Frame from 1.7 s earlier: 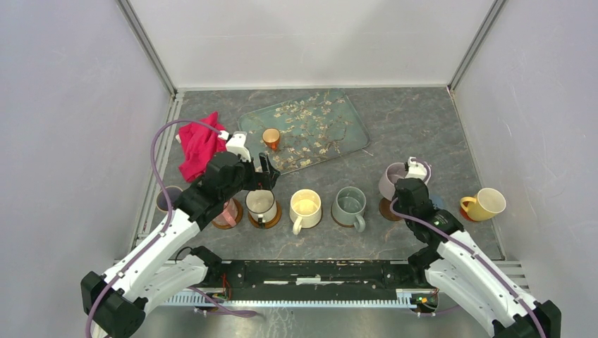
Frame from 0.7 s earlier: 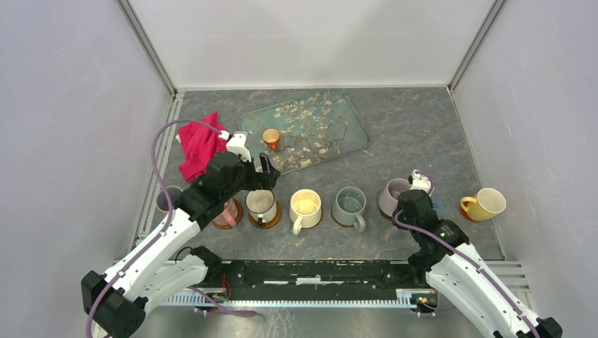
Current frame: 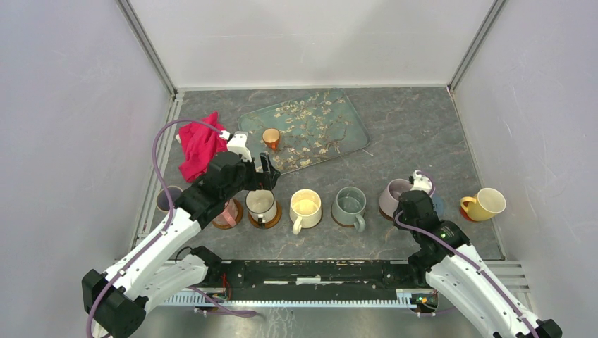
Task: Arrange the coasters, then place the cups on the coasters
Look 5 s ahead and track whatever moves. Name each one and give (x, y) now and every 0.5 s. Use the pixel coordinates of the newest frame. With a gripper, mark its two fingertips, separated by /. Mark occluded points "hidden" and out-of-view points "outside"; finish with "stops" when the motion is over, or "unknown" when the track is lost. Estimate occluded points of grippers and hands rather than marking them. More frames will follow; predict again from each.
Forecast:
robot's left gripper: (254, 170)/(279, 172) (254, 171)/(279, 173) (254, 171)/(279, 173) (253, 170)/(278, 172) (254, 169)/(280, 170) (259, 157)/(282, 154) (268, 151)/(282, 148) (268, 146)/(277, 144) (272, 145)/(275, 144) (295, 140)/(298, 140) (337, 141)/(340, 142)
robot's right gripper: (395, 213)/(399, 214) (393, 214)/(398, 215) (388, 214)/(400, 217) (382, 206)/(409, 210) (383, 184)/(412, 185) (374, 171)/(402, 168) (375, 168)/(404, 164) (376, 167)/(406, 162) (379, 166)/(409, 161) (380, 165)/(410, 161) (384, 168)/(414, 165)

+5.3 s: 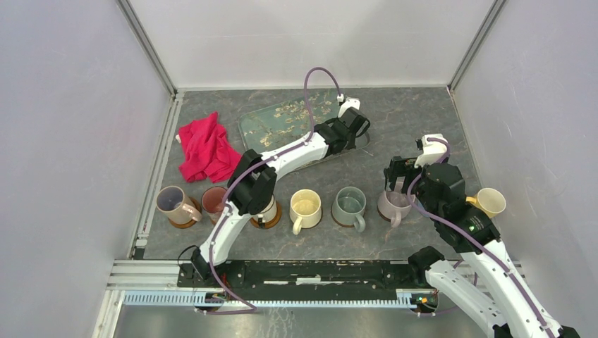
robot's left gripper: (345, 140)/(348, 141) (343, 145)/(346, 145) (336, 144)/(349, 147) (297, 130)/(322, 131) (264, 152)/(292, 153) (253, 163)/(280, 165) stops
robot's right gripper: (385, 168)/(415, 165) (385, 168)/(415, 165) (383, 169)/(414, 166) (371, 159)/(400, 157) (347, 157)/(372, 155) (336, 144)/(358, 144) (340, 141)/(355, 142) (344, 140)/(355, 142) (345, 140)/(352, 141) (349, 139)/(352, 139) (364, 132)/(367, 133)

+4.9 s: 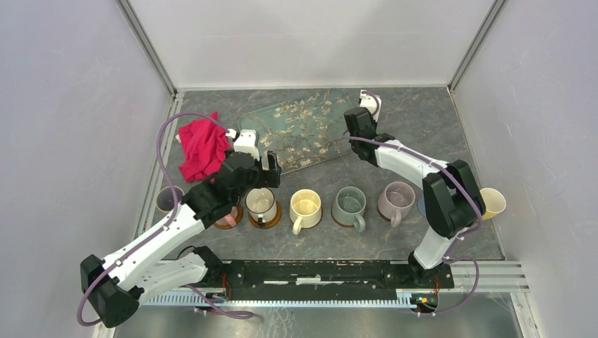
robot's left gripper: (252, 166)/(280, 168) (253, 167)/(280, 169) (256, 168)/(283, 171) (260, 172)/(286, 175) (263, 171)/(289, 174) stops
robot's right gripper: (361, 132)/(364, 133) (387, 145)/(391, 146) (419, 172)/(421, 174) (431, 194)/(434, 196) (432, 205)/(435, 208) (430, 208)/(433, 211) (429, 207)/(432, 209) (429, 208)/(432, 211) (428, 206)/(434, 211) (427, 201)/(436, 209) (428, 199)/(438, 208)

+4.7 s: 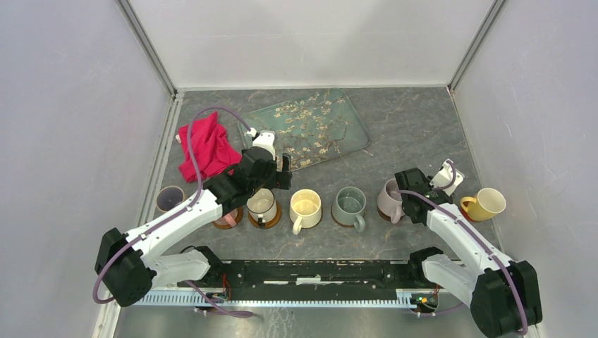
robot's right gripper: (427, 200)/(437, 208) (428, 195)/(441, 206) (423, 183)/(444, 198) (398, 166)/(426, 173) (381, 172)/(408, 175) (377, 176)/(404, 178) (376, 179)/(403, 181) (392, 176)/(420, 182) (395, 200)/(415, 205) (389, 215)/(403, 217) (388, 220)/(394, 221)

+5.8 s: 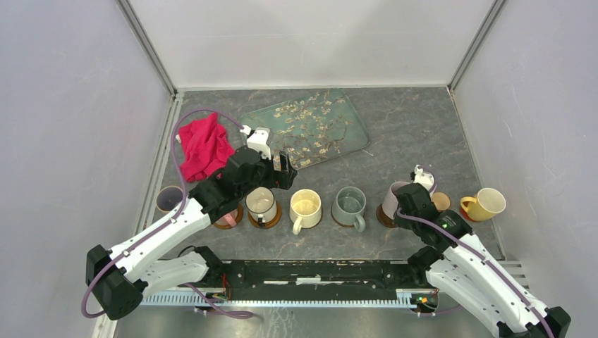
robot's right gripper: (395, 214)/(401, 215) (396, 213)/(401, 214) (395, 210)/(401, 211) (393, 214)/(398, 215) (390, 212)/(395, 213) (397, 206)/(402, 207) (396, 191)/(402, 192) (394, 197)/(399, 198) (392, 201)/(397, 202) (390, 210)/(395, 211) (388, 211)/(393, 212)

